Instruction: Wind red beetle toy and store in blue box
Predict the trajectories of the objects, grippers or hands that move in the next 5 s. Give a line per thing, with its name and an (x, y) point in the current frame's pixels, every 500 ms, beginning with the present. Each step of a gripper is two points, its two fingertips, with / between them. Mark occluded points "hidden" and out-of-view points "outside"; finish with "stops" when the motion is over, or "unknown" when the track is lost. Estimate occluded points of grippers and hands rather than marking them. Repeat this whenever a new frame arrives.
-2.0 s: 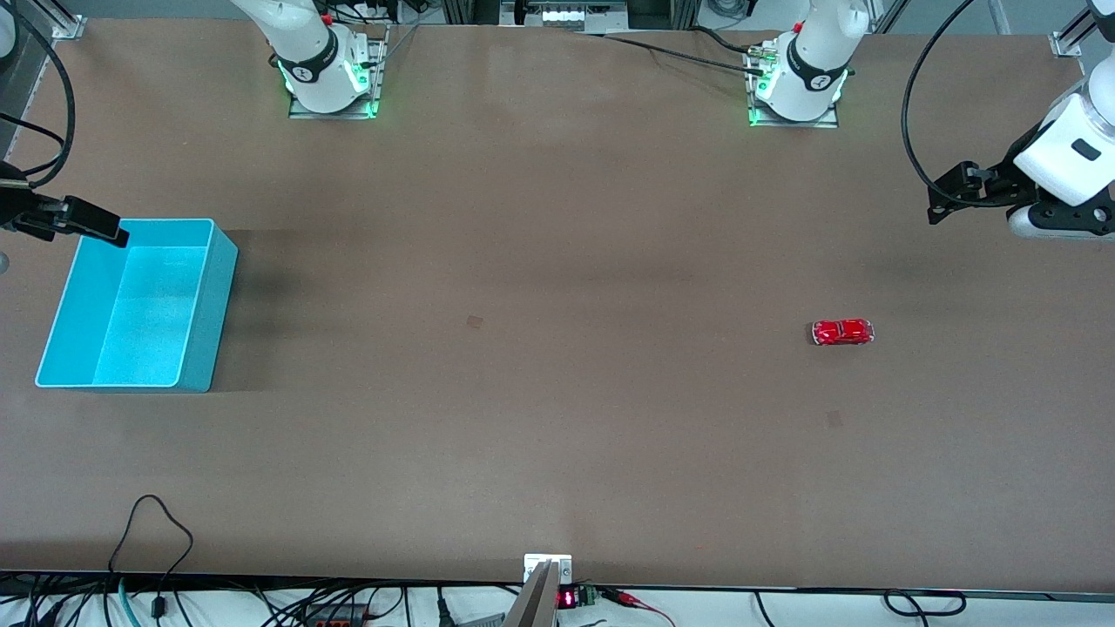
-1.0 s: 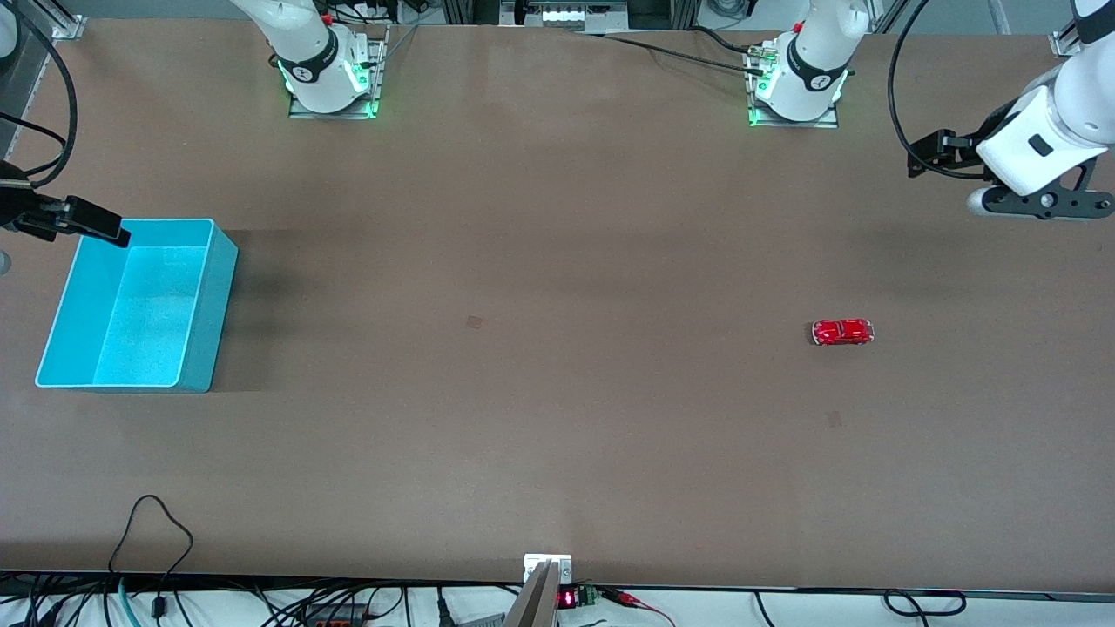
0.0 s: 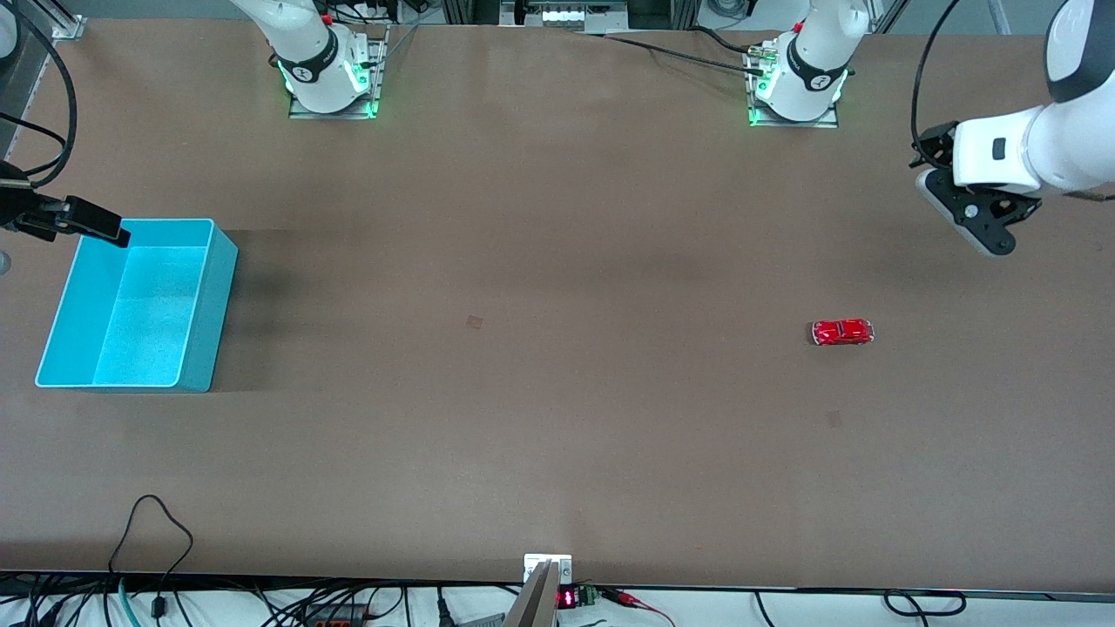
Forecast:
red beetle toy car: (841, 331) (841, 331) (841, 331) (841, 331) (841, 331) (841, 331) (845, 331) (861, 331) (909, 334) (878, 333) (732, 324)
robot's left gripper: (917, 164)/(962, 208) (900, 249)/(925, 298) (878, 293)/(889, 339) (860, 306)/(867, 348) (845, 317)/(849, 340) (846, 321)/(848, 339) (847, 321)/(848, 339) (866, 321)/(868, 339) (914, 323)/(917, 342) (915, 316)/(918, 355) (933, 302)/(939, 351)

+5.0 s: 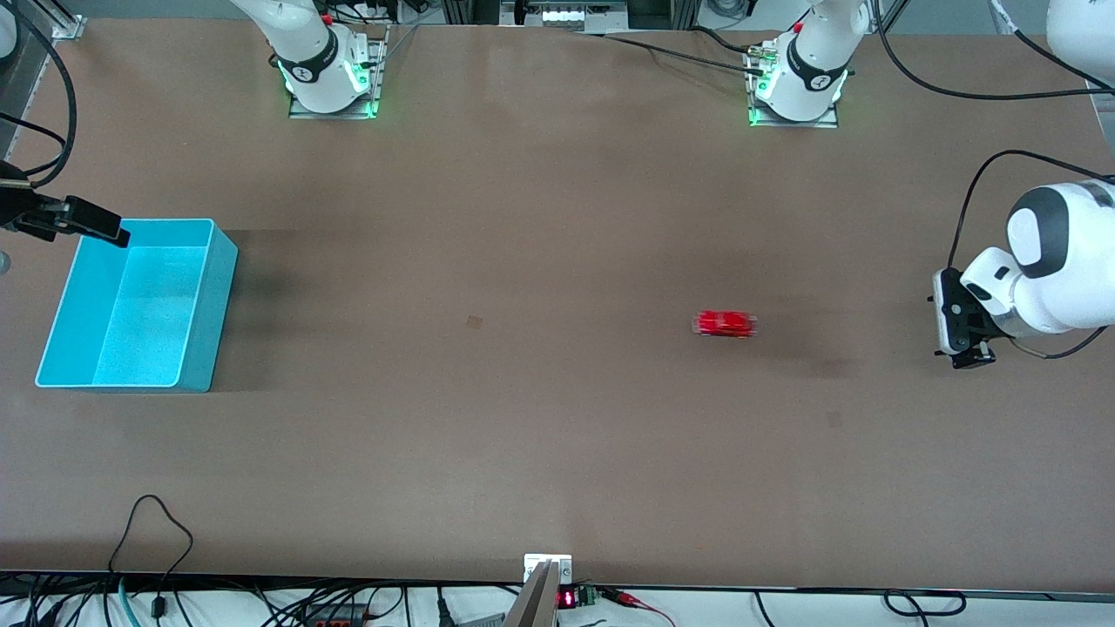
red beetle toy car: (723, 324) (524, 310) (364, 297) (276, 291) (264, 289) stops
robot's left gripper: (934, 301)/(941, 350) (940, 274)/(962, 325) (940, 246)/(971, 295) (944, 234)/(987, 279) (929, 232)/(988, 268) (935, 239)/(1007, 251) (944, 244)/(1017, 246) (940, 231)/(1011, 233) (927, 231)/(999, 234) stops
robot's right gripper: (57, 235)/(123, 240) (57, 235)/(123, 240) (56, 235)/(122, 240) (58, 235)/(125, 240) (73, 238)/(140, 241) (134, 244)/(199, 241) (175, 235)/(226, 206) (204, 262)/(232, 218) (228, 283)/(240, 239) (249, 292)/(256, 249) (257, 298)/(265, 257)

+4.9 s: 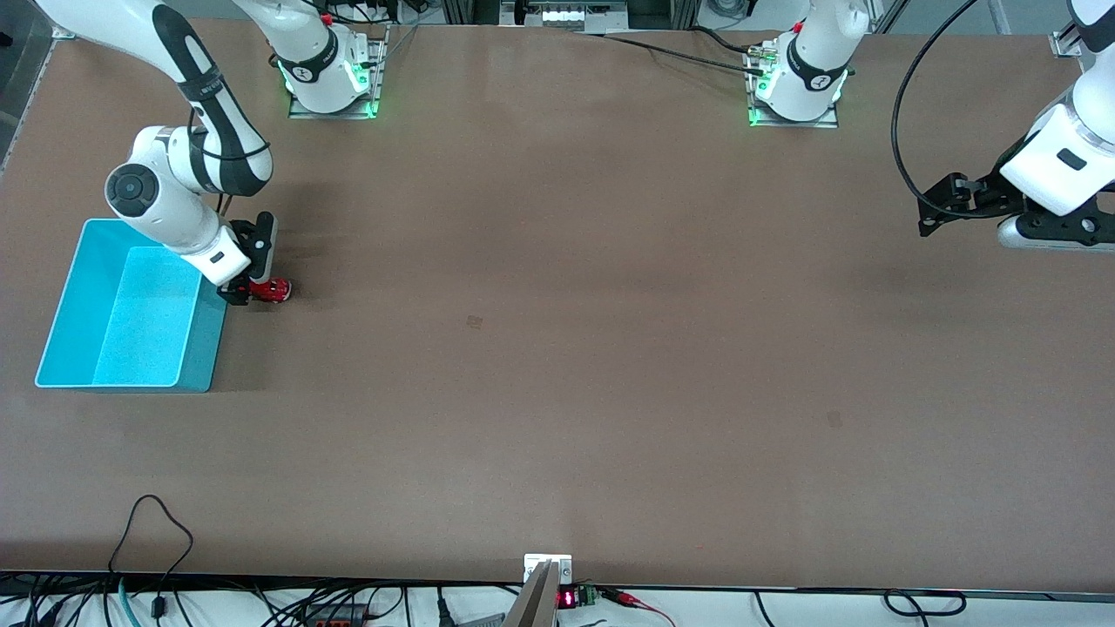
red beetle toy car: (261, 289) (262, 289) (266, 292) (269, 294) (243, 288) (184, 278) (164, 273) (167, 270) (179, 268) stops
robot's right gripper: (255, 297)/(262, 256) (261, 299)/(266, 264) (261, 295)/(264, 275) (262, 308)/(272, 288) (245, 300)/(264, 283) (166, 279)/(191, 274) (140, 265)/(163, 267) (157, 275)/(179, 276) (169, 272)/(189, 273) (160, 273)/(191, 275) (103, 283)/(154, 285)

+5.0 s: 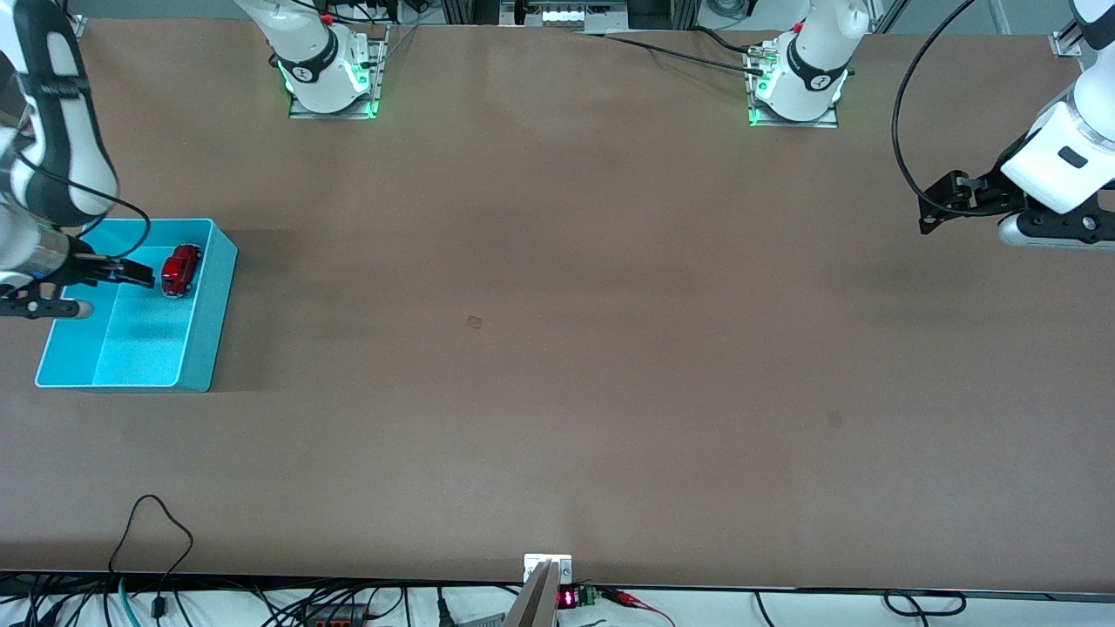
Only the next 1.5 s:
robot's right gripper: (99, 282)/(151, 284) (36, 246)/(102, 241) (36, 208)/(105, 203) (35, 203)/(104, 198)

